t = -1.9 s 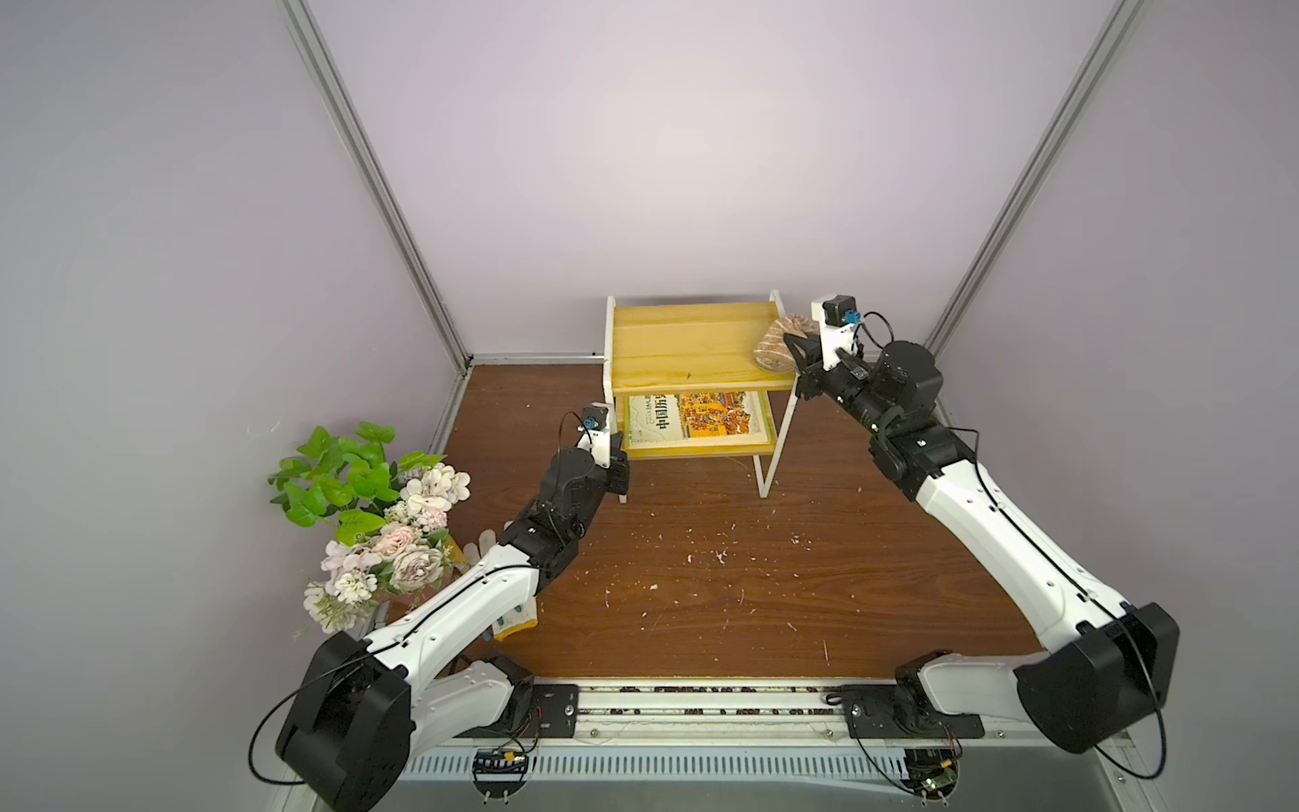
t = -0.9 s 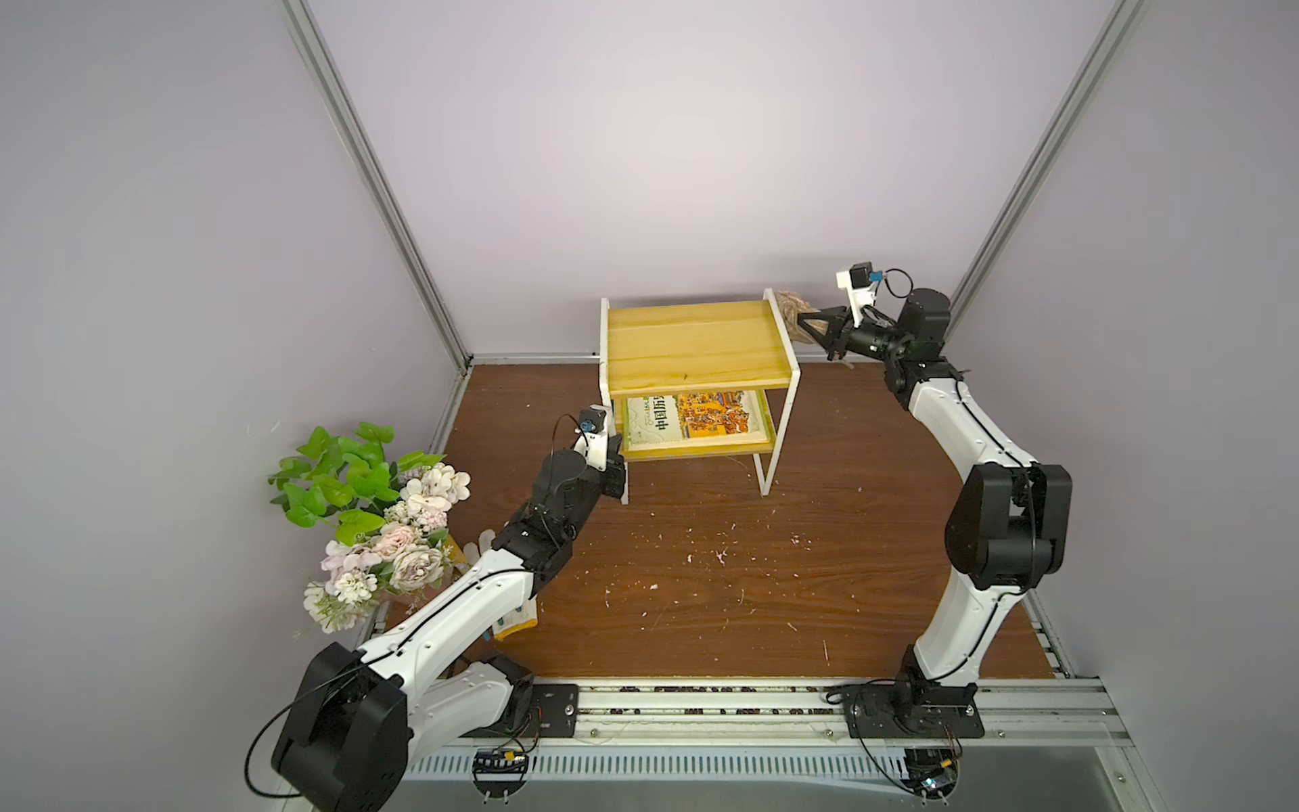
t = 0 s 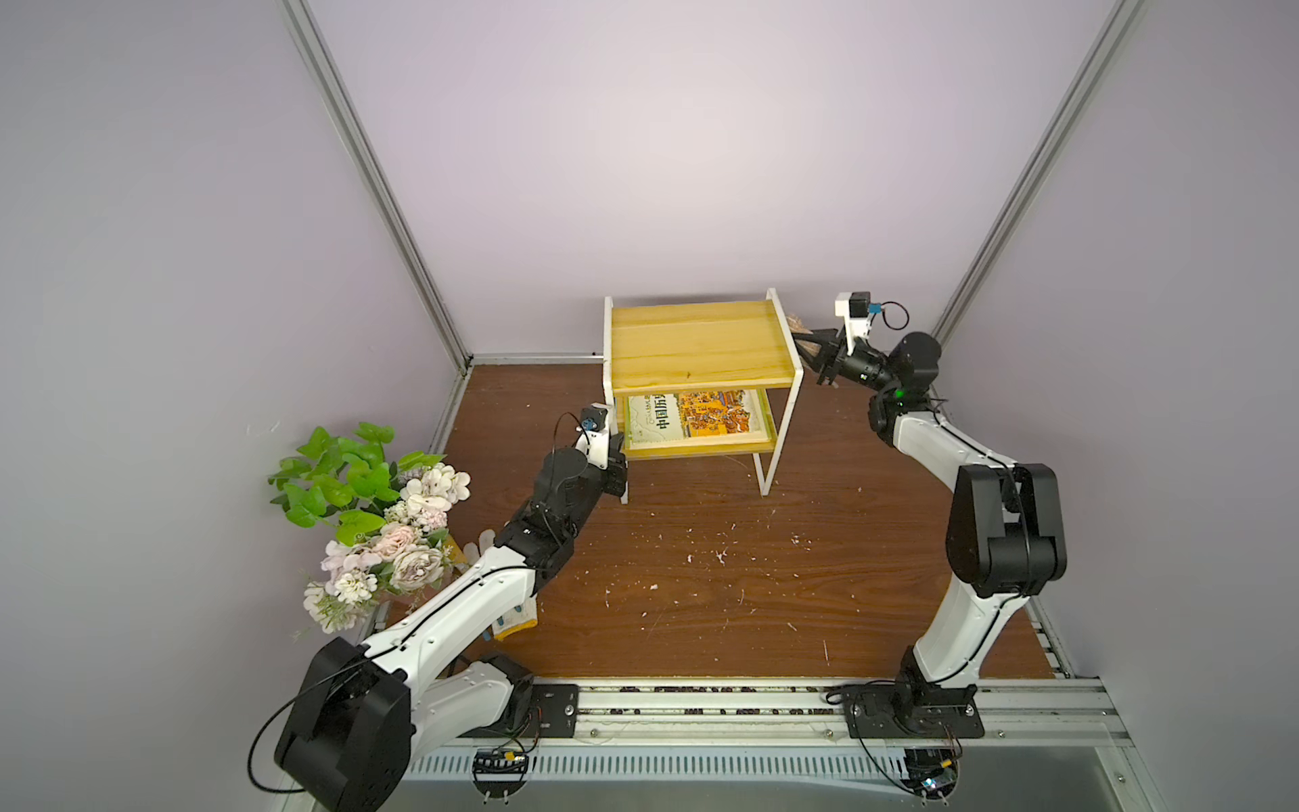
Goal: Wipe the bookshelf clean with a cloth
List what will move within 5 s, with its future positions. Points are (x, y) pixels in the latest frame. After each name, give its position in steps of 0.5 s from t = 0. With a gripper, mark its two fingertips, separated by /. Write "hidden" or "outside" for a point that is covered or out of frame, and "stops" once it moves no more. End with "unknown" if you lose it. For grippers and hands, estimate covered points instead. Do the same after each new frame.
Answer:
brown striped cloth: (806, 337) (792, 325) (797, 384) (786, 419) (785, 421) (799, 423) (837, 389) (791, 386) (762, 384) (748, 346) (742, 316)
robot's right gripper: (789, 327)/(790, 327) (775, 305)/(775, 304) (797, 361)/(798, 361) (790, 418)/(791, 418) (775, 408)/(775, 408) (790, 426)/(791, 425) (867, 369)/(868, 369) (700, 395)/(701, 394) (734, 367)/(735, 366) (779, 314)/(780, 314) (782, 303)/(783, 303)

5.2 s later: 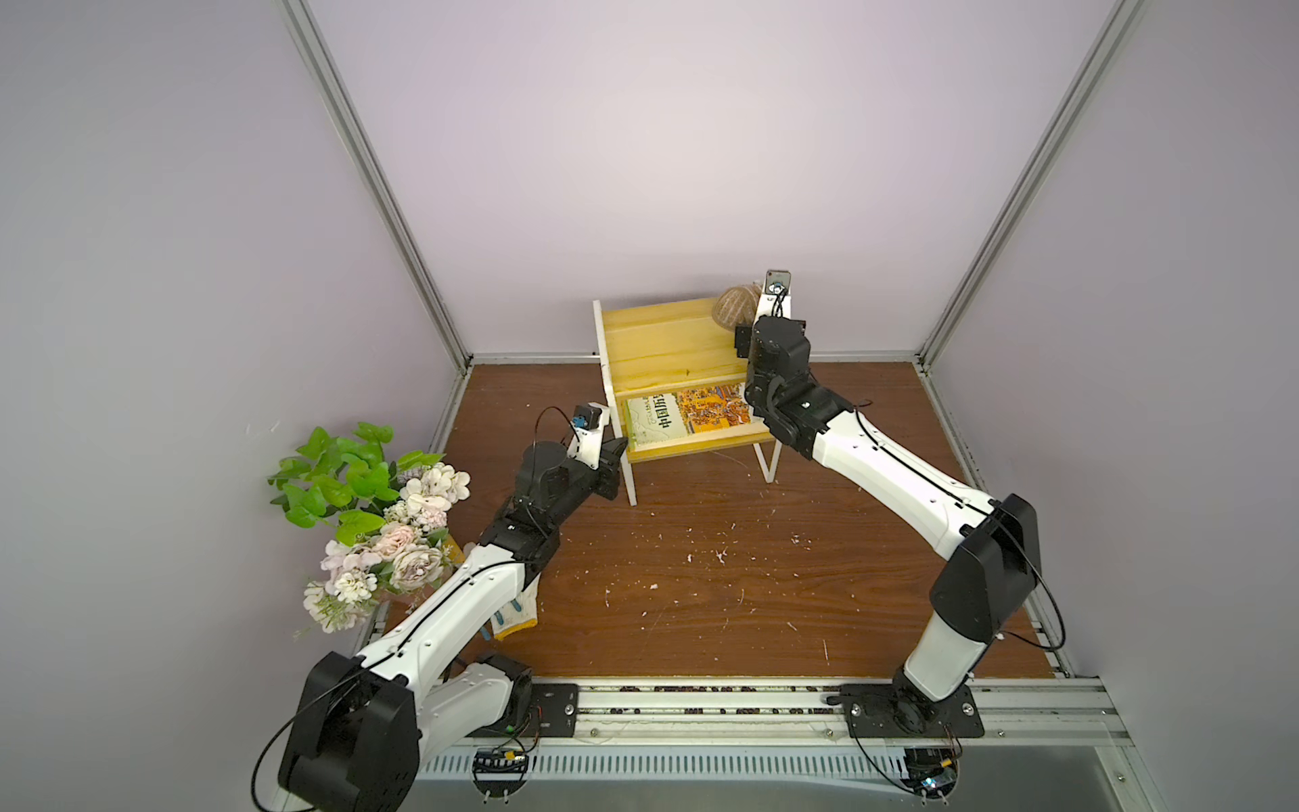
brown striped cloth: (741, 309) (744, 318) (705, 330) (692, 324) (686, 292) (688, 306) (659, 316) (661, 356) (683, 385) (708, 384) (715, 432)
robot's left gripper: (619, 437)/(622, 438) (617, 436)/(620, 437) (614, 433)/(617, 434) (615, 433)/(617, 434) (614, 433)/(617, 435) (615, 434)/(618, 435) (614, 435)/(617, 436) (612, 436)/(615, 438) (617, 434)/(619, 436) (614, 433)/(623, 438) (628, 463)/(655, 506)
robot's right gripper: (783, 302)/(784, 302) (790, 313)/(791, 313) (730, 308)/(731, 308) (758, 306)/(759, 306) (681, 275)/(682, 275) (756, 275)/(757, 275) (727, 308)/(727, 308) (733, 342)/(734, 342) (720, 388)/(721, 387) (776, 379)/(777, 379) (723, 461)/(723, 460)

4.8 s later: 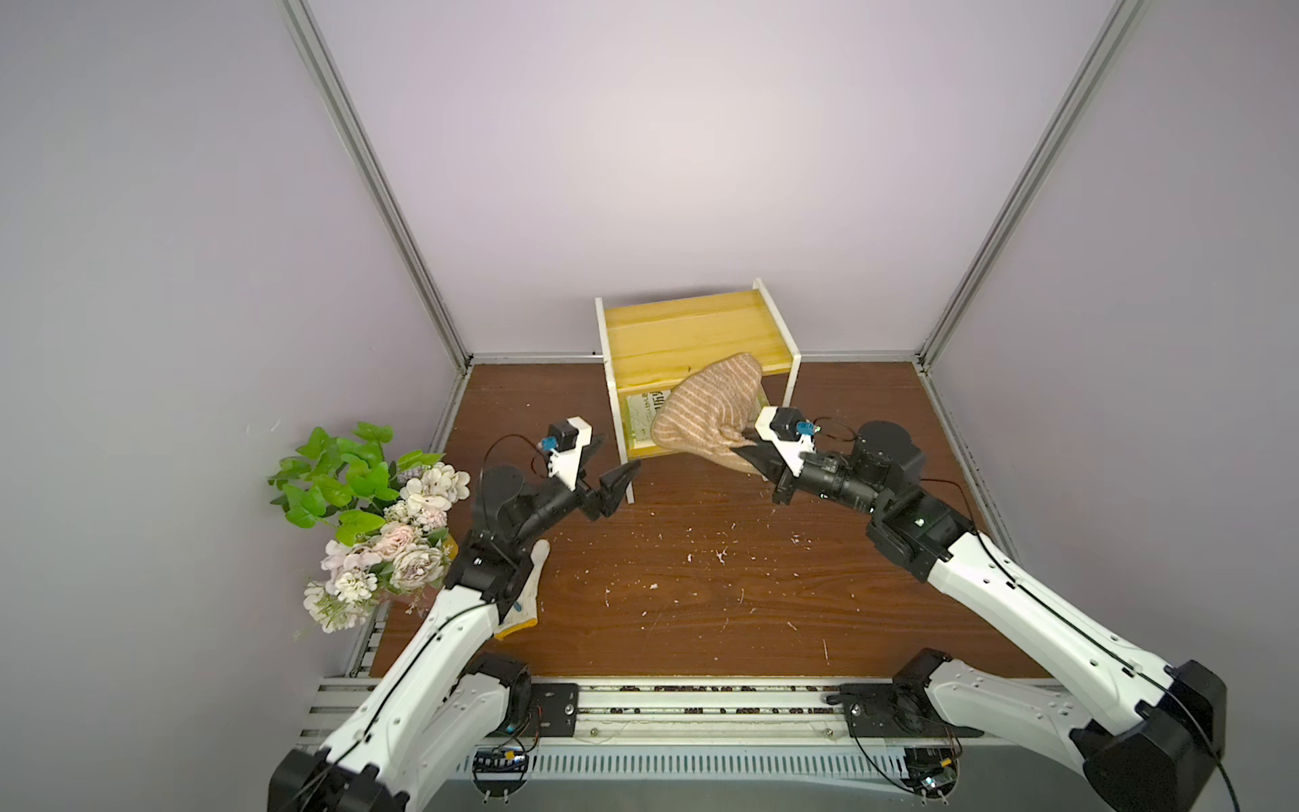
brown striped cloth: (712, 412) (720, 471) (712, 490) (642, 460) (615, 437) (604, 411) (599, 381) (609, 369) (604, 332) (594, 315) (616, 286)
robot's left gripper: (609, 438)/(639, 463) (688, 478)/(702, 530) (716, 498)/(718, 511) (636, 463)/(637, 463) (615, 411)/(616, 411) (612, 404)/(612, 404) (589, 398)/(589, 398) (601, 375)/(601, 375) (595, 358)/(595, 358) (606, 340)/(606, 340) (589, 297)/(590, 297)
robot's right gripper: (735, 432)/(735, 431) (715, 478)/(715, 477) (712, 474)/(713, 473) (786, 414)/(830, 399) (782, 388)/(800, 380) (787, 398)/(791, 396) stops

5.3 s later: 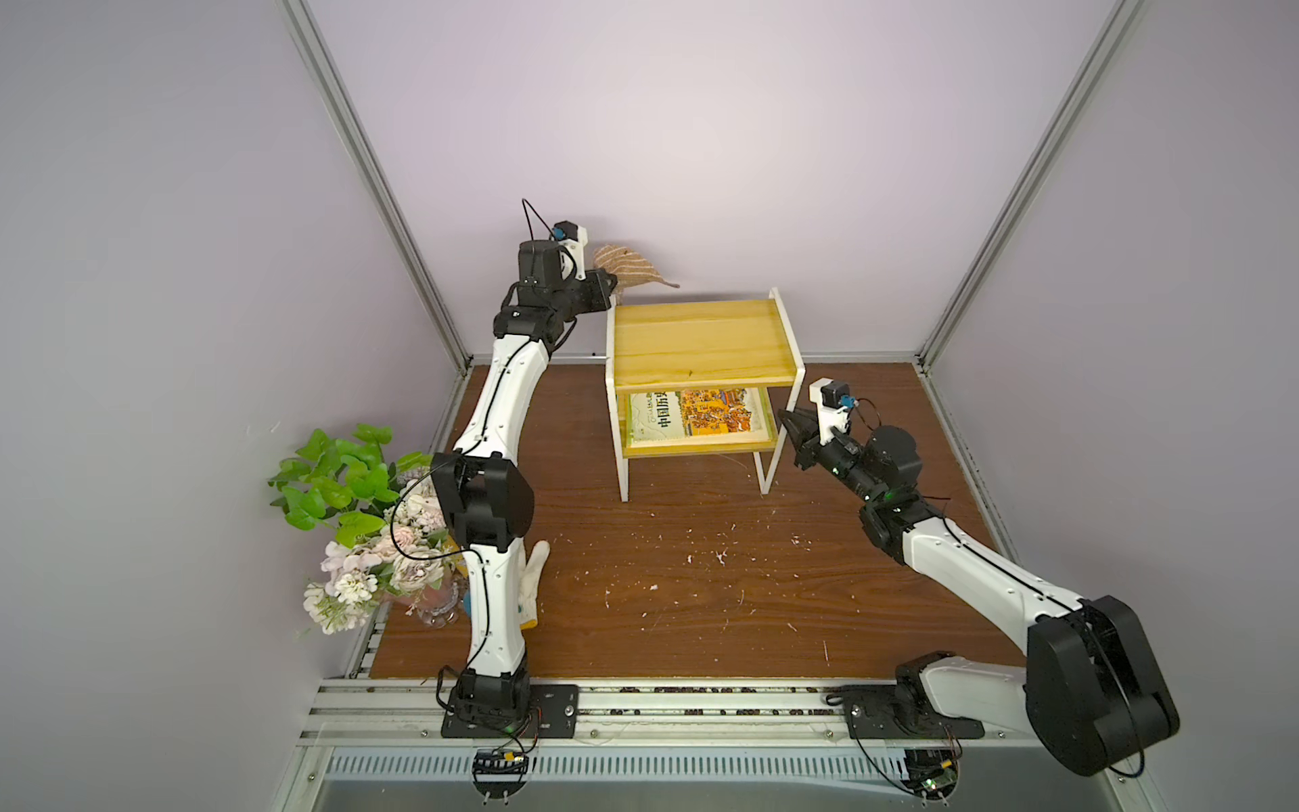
brown striped cloth: (627, 270) (630, 273) (621, 304) (611, 336) (601, 367) (619, 353) (638, 338) (633, 355) (641, 331) (645, 305) (642, 306)
robot's left gripper: (616, 277)/(616, 277) (621, 274)/(621, 274) (601, 315)/(602, 315) (593, 335)/(593, 335) (585, 379)/(585, 379) (602, 436)/(602, 435) (616, 367)/(616, 367) (633, 377)/(633, 377) (638, 345)/(638, 345) (643, 328)/(643, 328) (632, 333)/(633, 333)
robot's right gripper: (784, 403)/(787, 401) (781, 403)/(785, 402) (782, 403)/(785, 401) (780, 403)/(784, 401) (779, 402)/(783, 401) (778, 402)/(782, 401) (774, 407)/(803, 399) (775, 411)/(817, 399) (767, 415)/(807, 403) stops

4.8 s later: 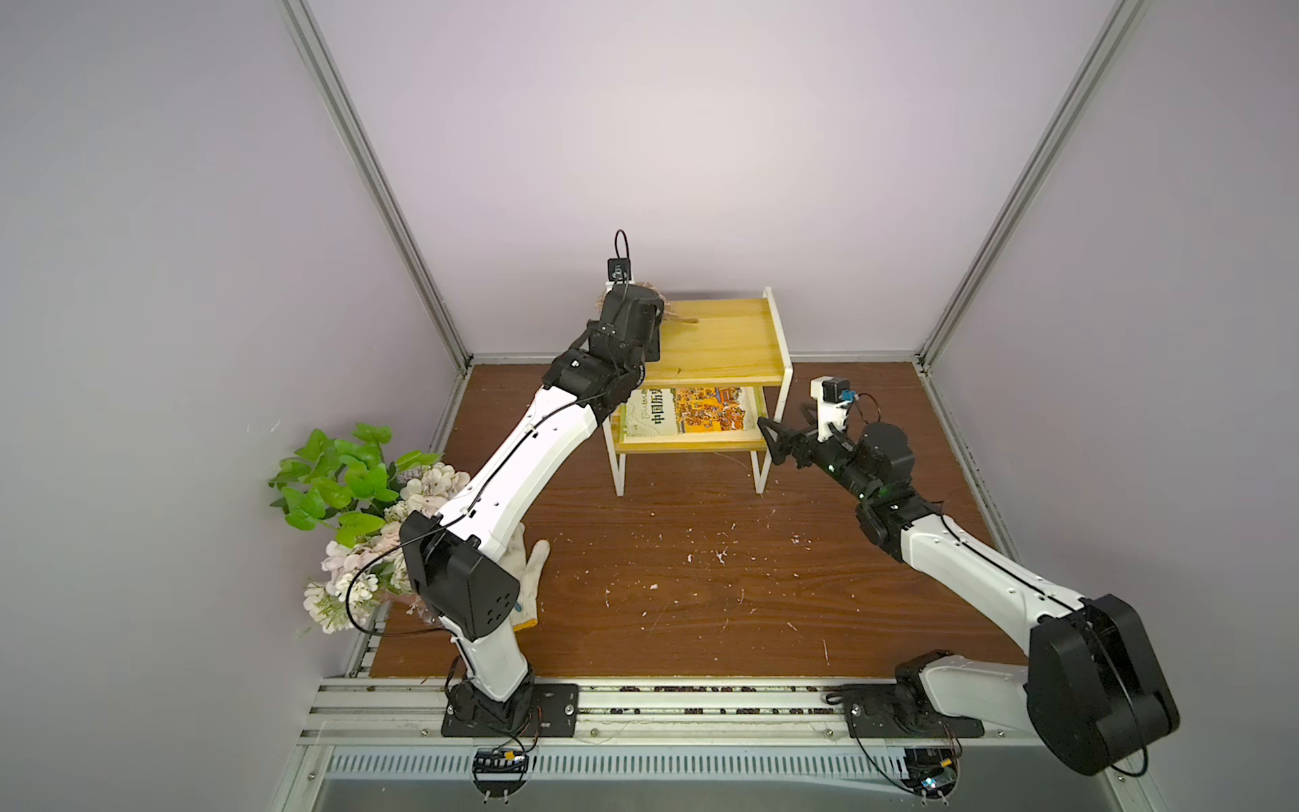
brown striped cloth: (641, 307) (643, 304) (641, 333) (635, 311) (595, 317) (631, 430) (710, 546) (808, 554) (798, 579) stops
robot's left gripper: (630, 319)/(630, 319) (628, 317)/(628, 317) (621, 341)/(621, 341) (625, 319)/(626, 319) (593, 329)/(594, 329) (618, 433)/(619, 434) (693, 544)/(694, 544) (790, 545)/(793, 548) (736, 548)/(773, 592) (545, 488)/(598, 478) (495, 485)/(545, 473)
robot's right gripper: (764, 411)/(803, 400) (764, 411)/(803, 400) (764, 411)/(802, 401) (764, 411)/(802, 401) (765, 410)/(804, 401) (774, 409)/(814, 398) (804, 409)/(845, 406) (819, 408)/(864, 408) (836, 417)/(884, 423) (899, 462)/(950, 491) (902, 476)/(952, 503)

